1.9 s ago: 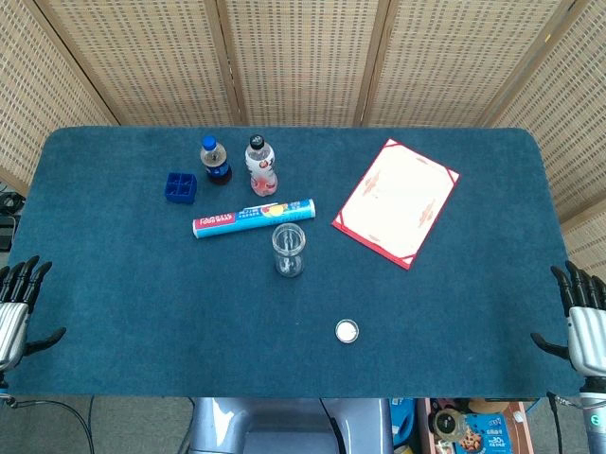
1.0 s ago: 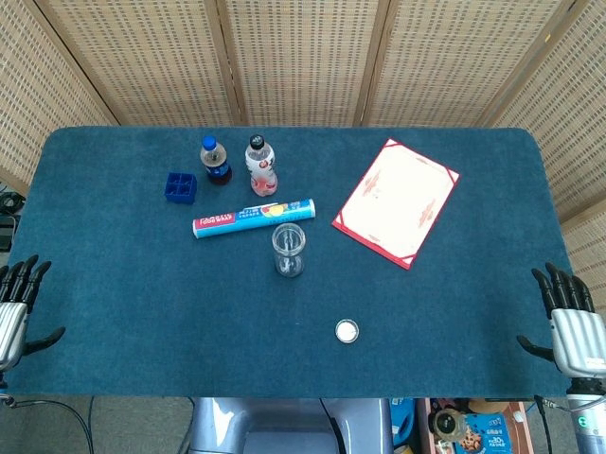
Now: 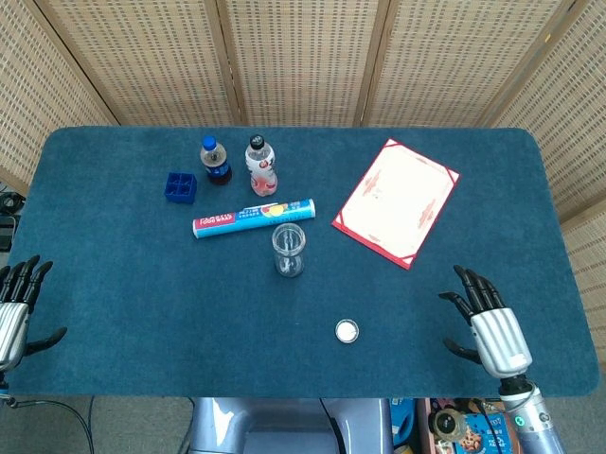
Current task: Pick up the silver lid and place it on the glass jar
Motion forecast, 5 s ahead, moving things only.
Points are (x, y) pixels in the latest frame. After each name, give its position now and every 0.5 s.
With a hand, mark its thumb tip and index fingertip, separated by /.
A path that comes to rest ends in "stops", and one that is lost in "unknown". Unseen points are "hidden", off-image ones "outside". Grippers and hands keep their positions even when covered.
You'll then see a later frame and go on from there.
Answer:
right robot hand: (444, 340)/(439, 295) (410, 341)/(403, 305) (391, 347)/(386, 318) (377, 342)/(371, 314) (365, 340)/(359, 314) (354, 338)/(350, 319) (351, 338)/(348, 320) (349, 338)/(346, 322) (346, 337)/(345, 324) stops

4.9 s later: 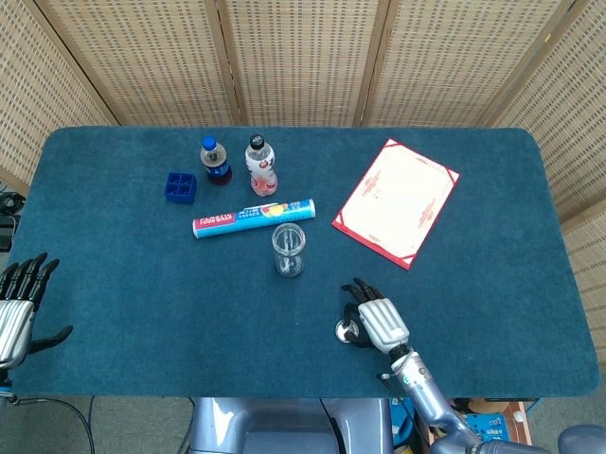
silver lid: (347, 331) (347, 330) (347, 330) (349, 329) (357, 321) (378, 297) (363, 272) (335, 258) (310, 246) (294, 242) (286, 242)
left robot hand: (72, 326)/(59, 260) (72, 326)/(58, 260) (72, 326)/(58, 260) (72, 326)/(57, 260) (70, 326)/(55, 259) (68, 326)/(52, 258) (66, 322)/(49, 254) (66, 315)/(48, 248) (69, 313)/(50, 245) stops
right robot hand: (346, 334)/(346, 325) (347, 333)/(347, 327) (347, 332)/(348, 328) (349, 330)/(350, 327) (358, 322)/(359, 318) (380, 298)/(380, 293) (366, 273)/(367, 268) (338, 258)/(338, 252) (313, 246)/(312, 240) (296, 242)/(296, 237) (289, 242)/(288, 236)

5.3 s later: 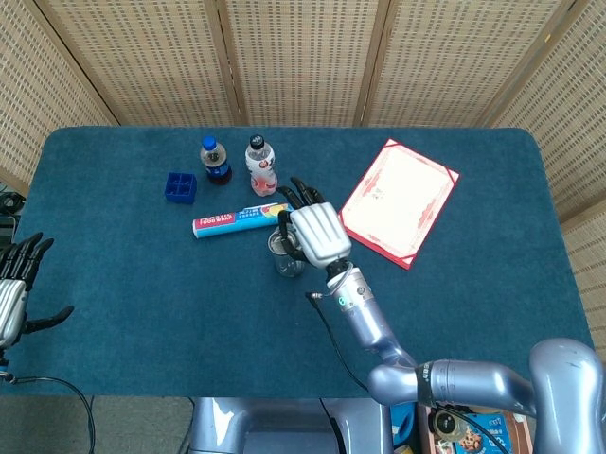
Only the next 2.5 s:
right robot hand: (285, 242)/(284, 236) (280, 240)/(278, 235) (278, 241)/(276, 233) (282, 245)/(277, 230) (290, 241)/(282, 218) (363, 251)/(352, 197)

